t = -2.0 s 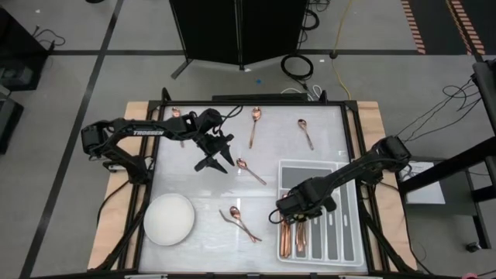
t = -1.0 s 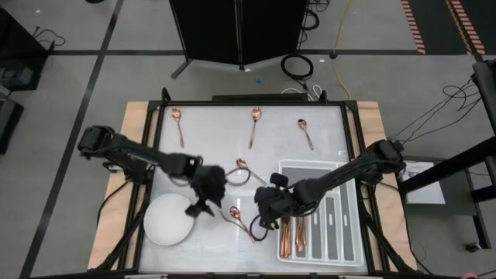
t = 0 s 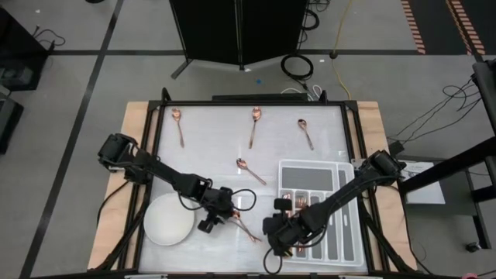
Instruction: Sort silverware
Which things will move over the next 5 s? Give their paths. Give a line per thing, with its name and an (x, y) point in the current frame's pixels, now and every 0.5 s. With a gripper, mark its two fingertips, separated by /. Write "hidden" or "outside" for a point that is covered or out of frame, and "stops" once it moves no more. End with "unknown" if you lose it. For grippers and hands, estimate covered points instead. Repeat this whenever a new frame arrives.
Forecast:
copper fork: (238, 225) (238, 222) (234, 219) (235, 211) (236, 203) (237, 203) (238, 205) (244, 195) (252, 182) (272, 195) (292, 209)
robot's left gripper: (227, 216)/(223, 223) (225, 223)/(224, 223) (217, 211)/(217, 211) (228, 204)/(228, 204) (231, 194)/(231, 194) (232, 198)/(232, 198) (233, 198)/(233, 198) (235, 201)/(232, 200) (215, 186)/(213, 190) (209, 182)/(208, 189) (221, 177)/(220, 183)
robot's right gripper: (270, 230)/(270, 225) (268, 228)/(269, 223) (261, 234)/(261, 229) (247, 224)/(247, 219) (243, 217)/(244, 210) (241, 212)/(243, 203) (240, 213)/(241, 209) (240, 209)/(240, 209) (253, 188)/(253, 188) (281, 202)/(281, 202) (292, 211)/(292, 211)

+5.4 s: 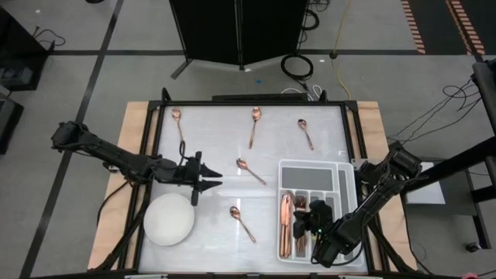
copper fork: (308, 219) (315, 189) (320, 161) (303, 185) (297, 201) (298, 209) (299, 214) (300, 218) stops
robot's left gripper: (223, 176)/(223, 183) (226, 161)/(226, 167) (226, 146)/(225, 151) (225, 151)/(223, 156) stops
robot's right gripper: (295, 212)/(295, 212) (302, 197)/(302, 197) (319, 166)/(319, 166) (294, 192)/(294, 192) (295, 205)/(295, 205) (295, 210)/(295, 210) (299, 214)/(299, 214) (299, 217)/(299, 217) stops

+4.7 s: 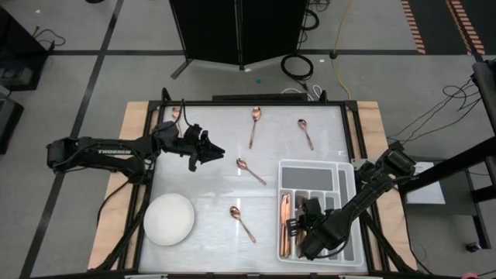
small copper spoon: (305, 132) (305, 132) (305, 132) (305, 132) (305, 132) (305, 132) (305, 132) (305, 132) (308, 133) (273, 137) (256, 166)
robot's left gripper: (225, 152)/(224, 156) (225, 152)/(224, 156) (225, 151)/(224, 156) (233, 156)/(233, 161) (236, 150)/(235, 156) (231, 154)/(230, 161) (230, 150)/(230, 156) (230, 151)/(230, 157) (230, 151)/(230, 157) (230, 151)/(230, 157) (229, 169)/(226, 176)
robot's right gripper: (301, 218)/(302, 218) (303, 209)/(305, 208) (320, 162)/(320, 162) (331, 130)/(331, 130) (311, 126)/(317, 123) (306, 131)/(311, 128) (305, 128)/(310, 126) (304, 135)/(310, 132) (307, 133)/(308, 133) (273, 138)/(273, 138) (250, 188)/(250, 188)

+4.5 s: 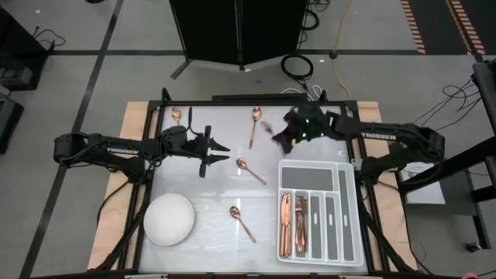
small copper spoon: (273, 137) (256, 166) (241, 190) (236, 188) (234, 187) (234, 182) (235, 174) (236, 165) (238, 162) (245, 155) (253, 148)
robot's left gripper: (230, 151)/(230, 157) (229, 169)/(226, 176) (228, 178)/(226, 184) (228, 179)/(225, 186) (228, 179)/(226, 185) (228, 179)/(228, 180) (231, 169)/(231, 169) (230, 158)/(230, 158) (230, 154)/(230, 154) (229, 154)/(229, 158) (221, 146)/(222, 154)
robot's right gripper: (273, 138)/(273, 138) (250, 188)/(250, 188) (241, 193)/(241, 193) (236, 190)/(236, 190) (235, 189)/(235, 189) (235, 189)/(235, 188) (234, 180)/(234, 176) (235, 168)/(236, 164) (237, 164)/(237, 162) (235, 163)/(235, 163) (253, 152)/(253, 152)

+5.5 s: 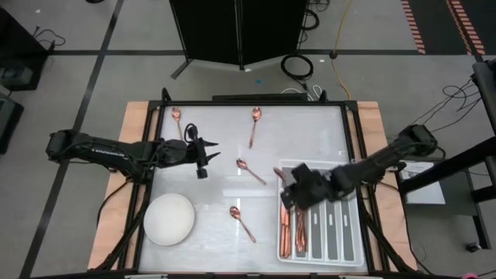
small copper spoon: (284, 180) (300, 208) (303, 213) (310, 210) (312, 211) (313, 211) (316, 212) (315, 218) stops
robot's left gripper: (219, 144)/(220, 152) (220, 148)/(221, 156) (221, 149)/(222, 157) (222, 150)/(223, 159) (224, 151)/(225, 159) (224, 151)/(225, 159) (224, 151)/(225, 159) (224, 151)/(225, 159) (225, 154)/(226, 162) (225, 154)/(226, 162) (213, 145)/(216, 150)
robot's right gripper: (284, 188)/(284, 188) (298, 219)/(298, 219) (302, 224)/(302, 224) (311, 214)/(311, 214) (312, 219)/(312, 219) (319, 216)/(319, 216) (319, 218)/(319, 218) (314, 222)/(314, 222) (312, 224)/(317, 224) (311, 220)/(318, 218) (294, 201)/(300, 198)

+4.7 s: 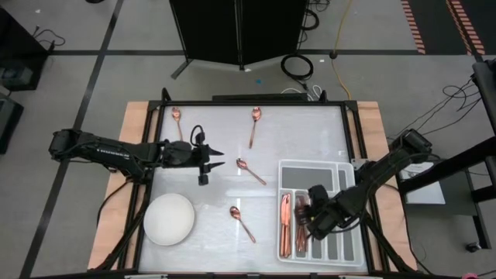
large copper spoon: (178, 125) (178, 125) (178, 125) (178, 125) (179, 125) (179, 125) (181, 125) (185, 126) (190, 126) stops
robot's left gripper: (224, 154)/(225, 162) (198, 138)/(203, 141) (174, 121)/(181, 122) (175, 125)/(182, 125) (175, 129)/(182, 129) (177, 133)/(182, 133) (180, 132)/(180, 132) (182, 132)/(183, 132) (186, 132)/(186, 132) (191, 129)/(192, 129) (190, 127)/(194, 128)
robot's right gripper: (304, 213)/(311, 211) (290, 194)/(295, 190) (280, 188)/(284, 183) (279, 189)/(284, 183) (279, 191)/(283, 185) stops

